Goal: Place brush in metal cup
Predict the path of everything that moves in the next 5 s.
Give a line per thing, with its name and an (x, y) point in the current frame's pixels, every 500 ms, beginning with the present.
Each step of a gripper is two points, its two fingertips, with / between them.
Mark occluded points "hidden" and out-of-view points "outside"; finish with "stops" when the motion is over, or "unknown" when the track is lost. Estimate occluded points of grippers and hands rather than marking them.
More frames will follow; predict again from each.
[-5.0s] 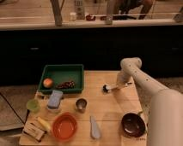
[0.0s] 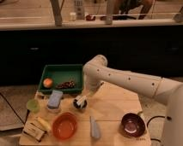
robot's right gripper: (88, 95)/(87, 94) (87, 95)/(86, 95) (86, 96)/(85, 95) (85, 96)/(84, 95) (85, 96)/(84, 96) (85, 96)/(84, 95) (85, 96)/(84, 95) (85, 96)/(85, 95) stops

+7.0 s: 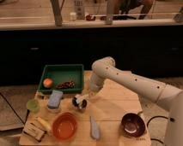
white dish brush with dark bristles: (86, 96) (85, 96) (83, 98) (81, 100) (81, 100) (82, 101) (83, 101) (87, 100) (88, 99) stops
robot's right gripper: (87, 95)/(86, 95) (86, 96)/(85, 95) (84, 98)/(83, 97) (82, 101)/(81, 99) (86, 105)/(77, 97) (90, 106)/(75, 94) stops

